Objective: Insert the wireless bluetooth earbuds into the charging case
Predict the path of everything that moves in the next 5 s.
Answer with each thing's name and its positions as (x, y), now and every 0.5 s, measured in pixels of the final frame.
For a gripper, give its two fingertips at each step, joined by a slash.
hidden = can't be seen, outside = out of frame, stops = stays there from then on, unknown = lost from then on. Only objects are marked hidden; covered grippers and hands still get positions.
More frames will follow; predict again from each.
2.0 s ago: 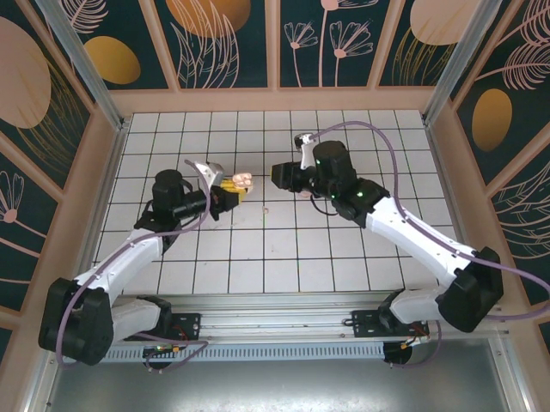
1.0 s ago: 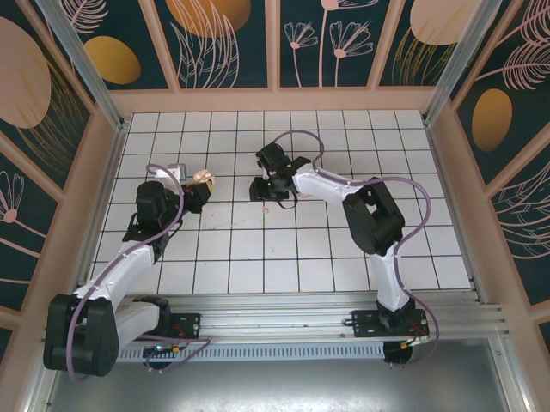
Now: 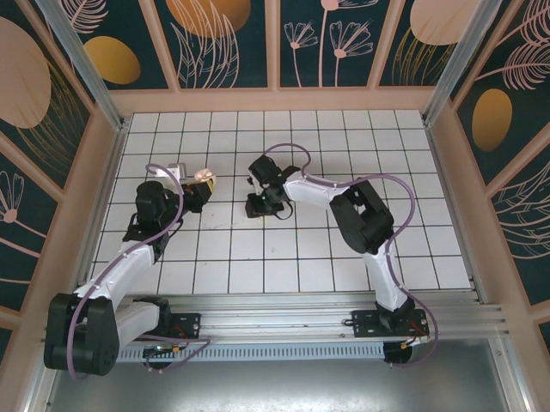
pink earbud: hidden (272, 228) (279, 230) (280, 231) hidden (278, 237) (279, 237) (279, 237) (280, 238) hidden hidden
robot's right gripper: (251, 215)/(258, 214) (266, 227)/(273, 225) (271, 219)/(279, 217) (276, 227)/(284, 225) (276, 237)/(284, 236) (277, 235)/(286, 233) (274, 234)/(282, 231) (275, 236)/(282, 234) (275, 236)/(283, 233) stops

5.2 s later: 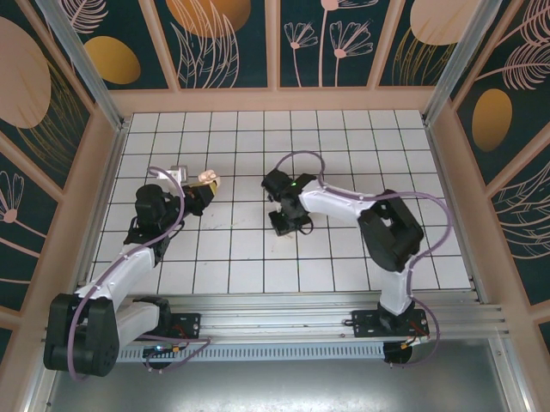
pink charging case: (209, 179) (223, 184) (240, 187) (249, 185) (248, 184) (247, 183) (247, 182) (247, 181) (246, 180) stops
robot's left gripper: (209, 184)/(212, 185) (227, 191)/(230, 192) (239, 196)/(242, 199) (250, 189)/(253, 193) (249, 188)/(252, 192) (249, 186)/(252, 190) (249, 186)/(252, 190) (249, 186)/(251, 190) (248, 185)/(251, 189) (246, 184)/(249, 188) (244, 182)/(247, 186)
robot's right gripper: (282, 232)/(287, 230) (272, 189)/(276, 189) (266, 173)/(269, 172) (250, 174)/(253, 172) (248, 176)/(251, 174) (246, 179)/(248, 177) (247, 179)/(249, 177) (248, 177)/(250, 176) (249, 177)/(251, 176) (247, 176)/(248, 175) (244, 174)/(247, 173)

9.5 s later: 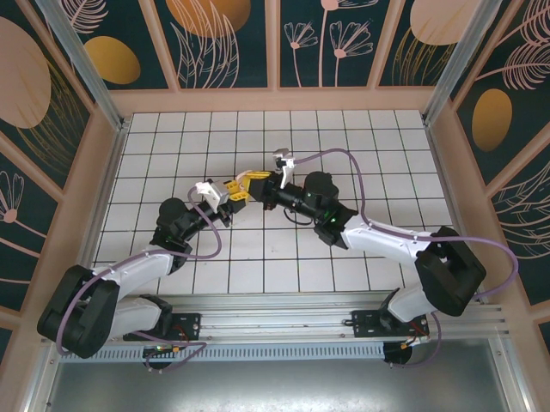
robot's right gripper: (246, 178)/(248, 176) (246, 179)/(248, 177) (250, 181)/(252, 179) (252, 183)/(254, 180) (252, 181)/(253, 178) (248, 183)/(249, 180) (246, 182)/(248, 179) (246, 183)/(248, 181) (248, 185)/(250, 182) (249, 186)/(251, 183) (252, 189)/(254, 185)

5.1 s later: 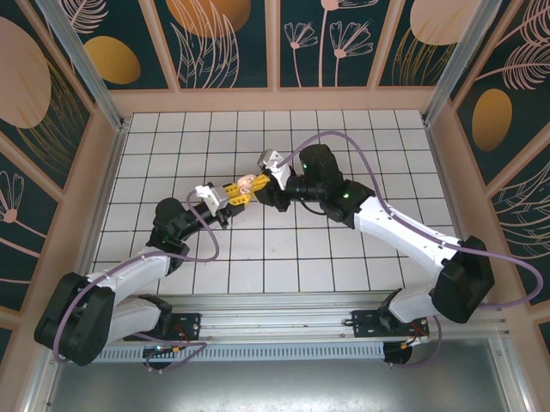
pink charging case: (247, 184) (248, 183) (251, 183) (246, 178) (219, 167) (205, 169) stops
pink earbud: (247, 189) (248, 188) (251, 201) (251, 234) (249, 234) (249, 234) (249, 234) hidden hidden hidden (307, 248)
robot's left gripper: (247, 189)/(250, 194) (246, 189)/(249, 193) (249, 189)/(251, 194) (249, 183)/(252, 188) (221, 173)/(225, 175) (206, 175)/(210, 175) stops
robot's right gripper: (252, 189)/(254, 185) (252, 189)/(254, 185) (258, 188)/(260, 185) (272, 186)/(275, 184) (264, 206)/(271, 203) (245, 225)/(253, 221) (242, 229)/(251, 225) (248, 233)/(255, 230) (281, 242)/(286, 241) (302, 246)/(312, 245) (298, 243)/(307, 242)

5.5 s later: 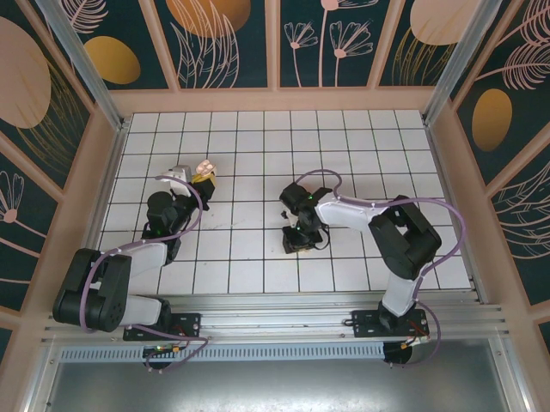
pink charging case: (206, 168) (206, 168) (206, 167) (206, 167) (206, 167) (206, 167) (206, 167) (210, 168) (237, 177) (271, 191) (277, 191)
pink earbud: (307, 249) (307, 249) hidden hidden hidden (303, 240) (303, 240) (303, 240) hidden hidden (274, 192)
robot's left gripper: (206, 175)/(210, 176) (207, 175)/(211, 176) (207, 174)/(211, 175) (207, 174)/(211, 175) (207, 173)/(211, 174) (207, 173)/(210, 174) (207, 173)/(210, 174) (209, 174)/(213, 174) (244, 185)/(246, 188) (272, 197)/(274, 201) (275, 194)/(277, 198)
robot's right gripper: (290, 251)/(297, 250) (293, 249)/(300, 248) (299, 255)/(306, 255) (300, 253)/(307, 252) (299, 240)/(309, 239) (297, 234)/(306, 234) (299, 236)/(307, 235) (300, 235)/(305, 234) (300, 201)/(304, 201) (286, 182)/(290, 181) (277, 188)/(280, 187)

